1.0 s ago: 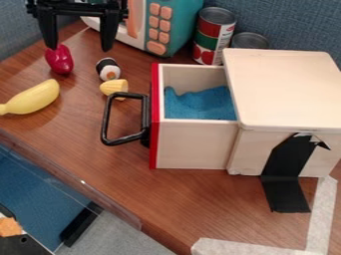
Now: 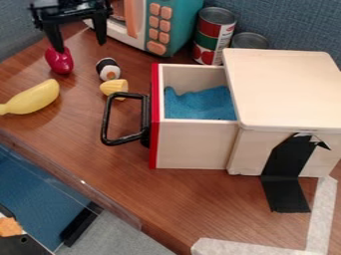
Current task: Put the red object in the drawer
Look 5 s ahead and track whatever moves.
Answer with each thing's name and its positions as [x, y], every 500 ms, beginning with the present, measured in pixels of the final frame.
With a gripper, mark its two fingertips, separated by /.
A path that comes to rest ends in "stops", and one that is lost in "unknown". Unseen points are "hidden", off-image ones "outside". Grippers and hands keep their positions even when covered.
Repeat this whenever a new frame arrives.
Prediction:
black robot gripper: [61, 53]/[102, 45] [65, 53]/[101, 44] [63, 53]/[97, 45] [58, 54]/[92, 44] [53, 53]/[83, 40] [51, 54]/[69, 35] [55, 57]/[62, 40] [58, 55]/[62, 42] [57, 59]/[61, 44] [52, 66]/[57, 49] [51, 70]/[56, 53]

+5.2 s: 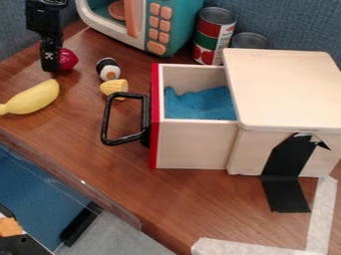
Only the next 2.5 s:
red toy fruit: [62, 59] [84, 29] [123, 31] [151, 48] [172, 74] [189, 96]
black robot gripper: [51, 71]/[56, 55] [70, 44]/[76, 26] [107, 48]/[113, 28] [137, 53]/[142, 32] [161, 59]/[166, 37] [180, 63]/[185, 41]

